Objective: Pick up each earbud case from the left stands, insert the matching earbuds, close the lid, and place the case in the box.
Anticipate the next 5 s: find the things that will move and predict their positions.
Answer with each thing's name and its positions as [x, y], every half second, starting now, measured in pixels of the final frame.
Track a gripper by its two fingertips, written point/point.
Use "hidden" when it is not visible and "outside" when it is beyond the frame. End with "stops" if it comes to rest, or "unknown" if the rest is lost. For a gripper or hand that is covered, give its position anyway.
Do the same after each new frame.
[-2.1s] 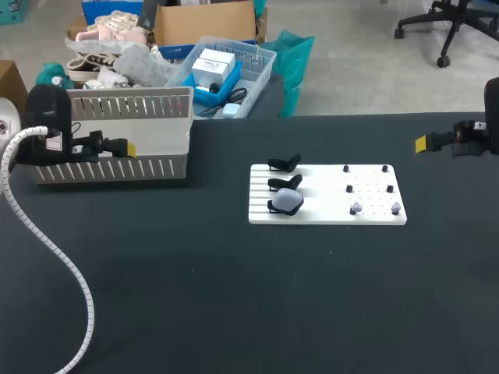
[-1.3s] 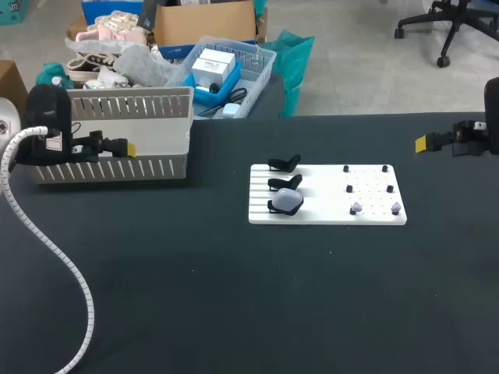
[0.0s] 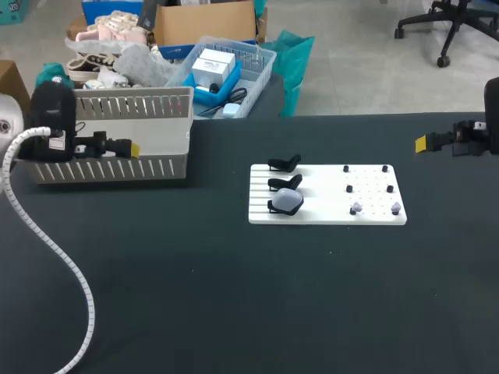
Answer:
robot's left gripper: [102, 154]/[138, 153] [124, 141]/[155, 154] [160, 127]/[175, 157] [188, 143]/[191, 177] [224, 159]/[221, 193] [240, 170]/[240, 191] [248, 179]/[250, 200] [263, 187]/[265, 206] [272, 191]/[274, 206] [277, 194]/[279, 209] [280, 196]/[282, 210]

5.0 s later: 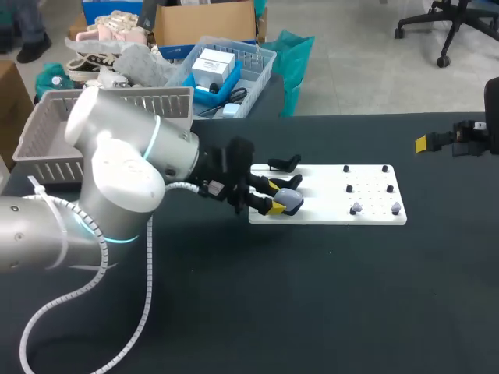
lavender earbud case: [287, 200] [287, 200] [288, 200] [285, 189] [278, 169] [280, 165] [298, 177] [312, 185] [321, 186] stops
robot's left gripper: [280, 196]/[282, 210] [281, 198]/[283, 209] [282, 199]/[284, 207] [280, 189]/[282, 197] [270, 159]/[271, 169] [273, 166]/[273, 178] [293, 178]/[293, 190] [306, 184]/[306, 196] [318, 183]/[318, 195] stops

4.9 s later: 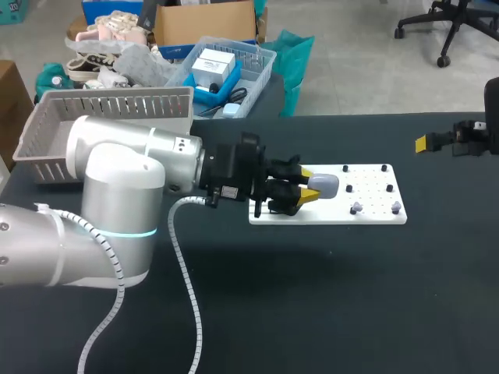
robot's right gripper: [419, 148]/[453, 151] [418, 151]/[451, 153] [425, 169]/[459, 169] [407, 196]/[439, 189] [387, 205]/[420, 195] [368, 214]/[401, 203] [342, 214]/[377, 204] [337, 206]/[372, 198] [334, 203]/[370, 195] [336, 200]/[372, 193] [334, 197]/[371, 190]

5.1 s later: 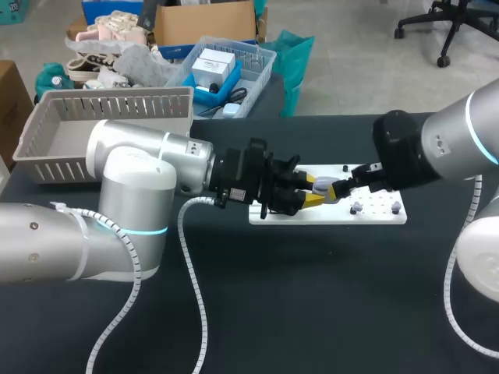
robot's right gripper: [334, 196]/[370, 188] [344, 182]/[380, 172] [379, 191]/[415, 178] [392, 209]/[425, 194] [392, 212]/[414, 201] [391, 210]/[408, 201] [392, 209]/[407, 201] [396, 208]/[404, 204] [398, 206]/[404, 202] [402, 190]/[408, 186] [393, 175]/[400, 171]

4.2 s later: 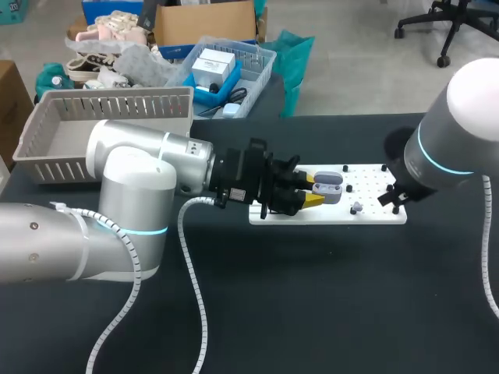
lavender earbud: hidden hidden hidden hidden hidden hidden [351, 176] [346, 172] [345, 173] [340, 173] [335, 173]
robot's right gripper: [399, 201]/[405, 198] [398, 180]/[404, 176] [385, 171]/[392, 167] [367, 172]/[374, 168] [366, 174]/[373, 171] [356, 175]/[364, 174] [348, 178]/[356, 178] [345, 175]/[354, 175] [342, 177]/[351, 178] [341, 166]/[350, 168] [340, 174]/[348, 176]

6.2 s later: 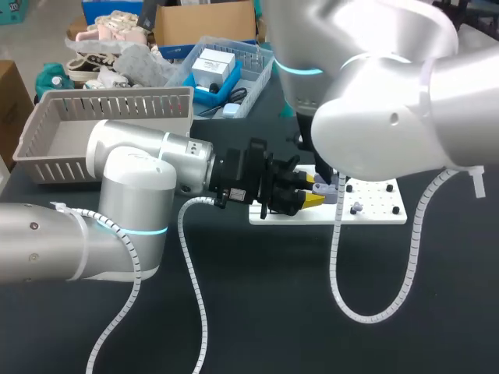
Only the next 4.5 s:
robot's right gripper: [336, 182]/[344, 184] [335, 184]/[343, 185] [336, 185]/[344, 187] [336, 188]/[344, 189] [327, 187]/[347, 191] [326, 183]/[346, 187] [324, 189]/[347, 194] [323, 197]/[348, 203] [329, 198]/[354, 204] [332, 197]/[357, 203]

